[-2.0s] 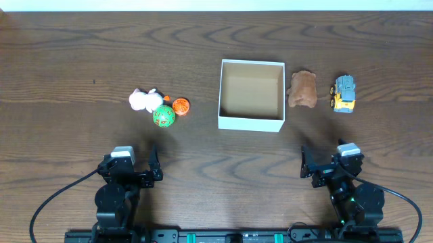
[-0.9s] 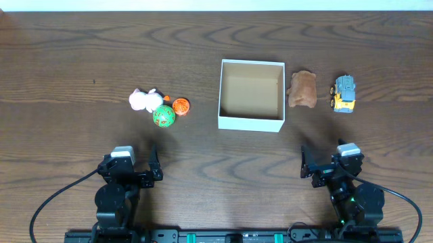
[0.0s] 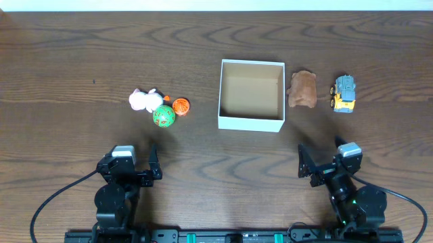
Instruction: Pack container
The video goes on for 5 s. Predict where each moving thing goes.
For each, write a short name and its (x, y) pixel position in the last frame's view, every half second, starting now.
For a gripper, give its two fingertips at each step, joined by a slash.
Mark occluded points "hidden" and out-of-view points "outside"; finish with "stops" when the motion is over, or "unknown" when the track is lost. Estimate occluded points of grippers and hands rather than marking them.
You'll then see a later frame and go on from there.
brown plush animal: (302, 89) (302, 89) (302, 89) (302, 89) (304, 90) (290, 82) (265, 68) (264, 88) stops
robot's left gripper: (119, 147)/(153, 146) (116, 136)/(151, 132) (112, 105)/(145, 97) (105, 108)/(137, 98) stops
robot's right gripper: (299, 144)/(333, 136) (302, 128)/(336, 122) (303, 76)/(337, 72) (294, 70)/(323, 70) (298, 89)/(307, 90) (306, 70)/(310, 71) (259, 68)/(263, 69) (261, 87)/(265, 87) (251, 79)/(272, 79) (297, 56)/(327, 61) (348, 83)/(374, 90)

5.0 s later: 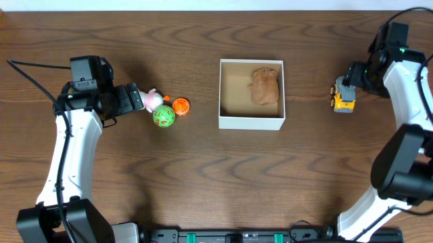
yellow and grey toy truck: (343, 94) (343, 94) (344, 93) (319, 75) (258, 67) (239, 80) stops
robot's left gripper: (106, 108)/(137, 98) (106, 108)/(137, 98) (106, 108)/(137, 98) (106, 108)/(137, 98) (106, 108)/(137, 98) (106, 108)/(137, 98) (106, 108)/(137, 98) (96, 107)/(129, 98) (110, 99)/(140, 89) (119, 98)/(144, 89) (126, 97)/(143, 90)
robot's right gripper: (348, 83)/(374, 90) (340, 90)/(358, 94) (341, 92)/(354, 95) (321, 81)/(335, 82) (248, 73)/(257, 61) (240, 83)/(242, 70) (235, 89)/(246, 60) (302, 43)/(340, 35) (348, 67)/(376, 86) (344, 70)/(372, 89) (344, 71)/(371, 91)

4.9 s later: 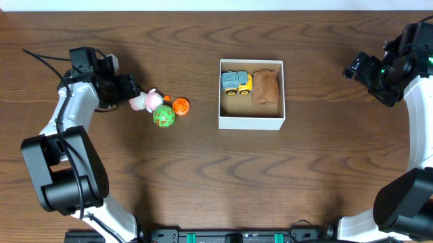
pink and white toy duck: (147, 101) (144, 93) (161, 77) (222, 84) (256, 100) (267, 109) (270, 113) (266, 115) stops
green ball with red markings: (164, 116) (163, 116) (160, 112) (157, 108) (159, 109) stops
robot's left gripper: (123, 96)/(141, 88) (134, 98)/(141, 95) (135, 71)/(136, 71) (224, 76)/(225, 76) (243, 94)/(243, 94) (254, 103)/(254, 103) (246, 102)/(271, 105) (229, 88)/(262, 93) (134, 93)/(165, 84) (145, 113)/(173, 106) (154, 114)/(161, 112)
robot's right gripper: (344, 71)/(372, 91) (343, 74)/(370, 93) (343, 74)/(370, 94) (341, 74)/(369, 94) (337, 76)/(365, 94) stops

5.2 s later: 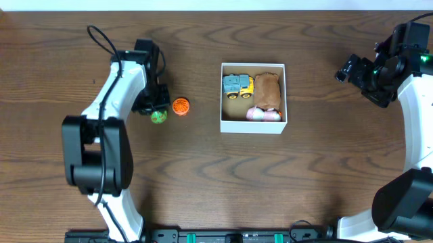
green ball with red markings: (158, 113) hidden (237, 105) stops
robot's left gripper: (154, 112)/(161, 111) (214, 68)/(222, 69) (234, 98)/(243, 102) (225, 91)/(248, 100) (190, 80)/(219, 88) (159, 96)/(186, 95) (166, 108)/(191, 107) (173, 107)/(187, 107) (170, 105)/(185, 105) (227, 65)/(243, 70) (238, 93)/(257, 103)

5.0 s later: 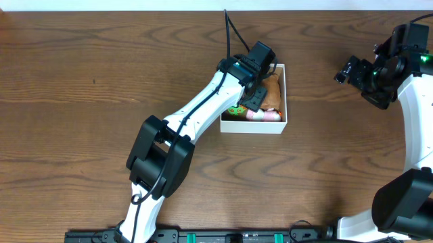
robot's left gripper: (238, 93)/(257, 103) (226, 71)/(252, 82) (87, 66)/(136, 62) (47, 90)/(101, 78) stops
robot's right gripper: (336, 77)/(364, 95) (329, 69)/(357, 83) (338, 38)/(373, 40) (352, 72)/(402, 62) (344, 90)/(390, 84) (347, 93)/(394, 88) (325, 121)/(364, 116) (315, 145)/(351, 141) (312, 145)/(347, 142) stops

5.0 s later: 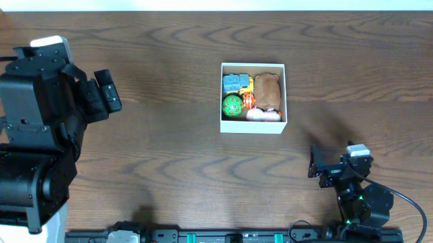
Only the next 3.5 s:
robot's left gripper: (49, 89)/(102, 77) (50, 106)/(98, 90) (88, 145)/(123, 128) (98, 154)/(129, 138) stops

